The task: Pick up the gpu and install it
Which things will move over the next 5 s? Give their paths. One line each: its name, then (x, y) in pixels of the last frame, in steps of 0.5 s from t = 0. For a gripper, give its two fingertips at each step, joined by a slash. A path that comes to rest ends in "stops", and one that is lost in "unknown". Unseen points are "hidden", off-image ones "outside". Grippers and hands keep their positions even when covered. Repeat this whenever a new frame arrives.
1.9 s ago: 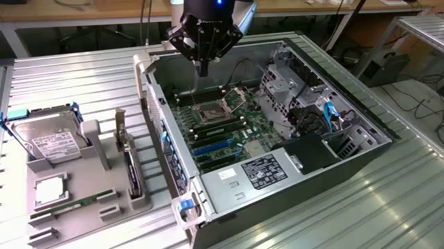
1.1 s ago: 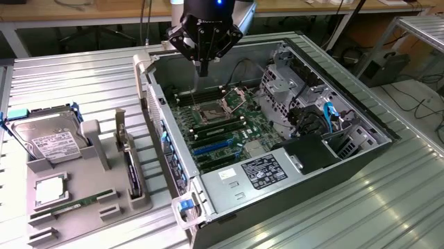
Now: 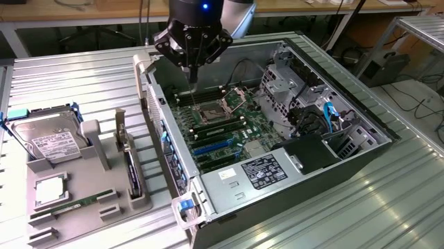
black two-finger gripper: (191, 83)/(196, 83) (183, 88)/(187, 88) (173, 95)/(177, 95) (162, 102)/(166, 102) (149, 109)/(153, 109) (136, 116)/(140, 116) (123, 124)/(128, 123) (120, 126)/(125, 125) (120, 127)/(125, 126) (119, 128)/(125, 127) (116, 129)/(128, 128)

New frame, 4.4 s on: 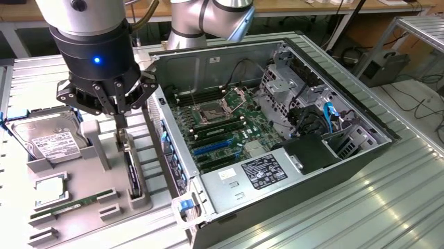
black two-finger gripper: (119, 128)/(124, 127) (117, 129)/(127, 127) (114, 130)/(130, 128) (112, 132)/(133, 128) (112, 135)/(134, 131) (113, 140)/(135, 135) (114, 146)/(135, 141) (115, 152)/(135, 147) (116, 155)/(136, 151) (117, 159)/(137, 154) (119, 162)/(138, 157)

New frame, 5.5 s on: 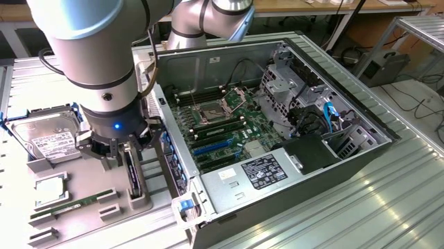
black two-finger gripper: (120, 165)/(139, 160) (119, 167)/(139, 162) (118, 168)/(138, 163) (118, 169)/(137, 164) (121, 168)/(135, 164) (123, 167)/(133, 165) (123, 167)/(134, 165) (123, 167)/(134, 164) (123, 166)/(133, 163) (122, 163)/(132, 160) (120, 159)/(131, 157)

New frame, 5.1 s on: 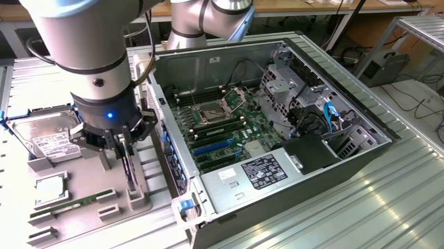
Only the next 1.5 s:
graphics card: (126, 154) (125, 149) (124, 141) (123, 133)
black two-finger gripper: (119, 158)/(131, 156) (117, 151)/(130, 149) (116, 143)/(129, 140) (114, 134)/(128, 131)

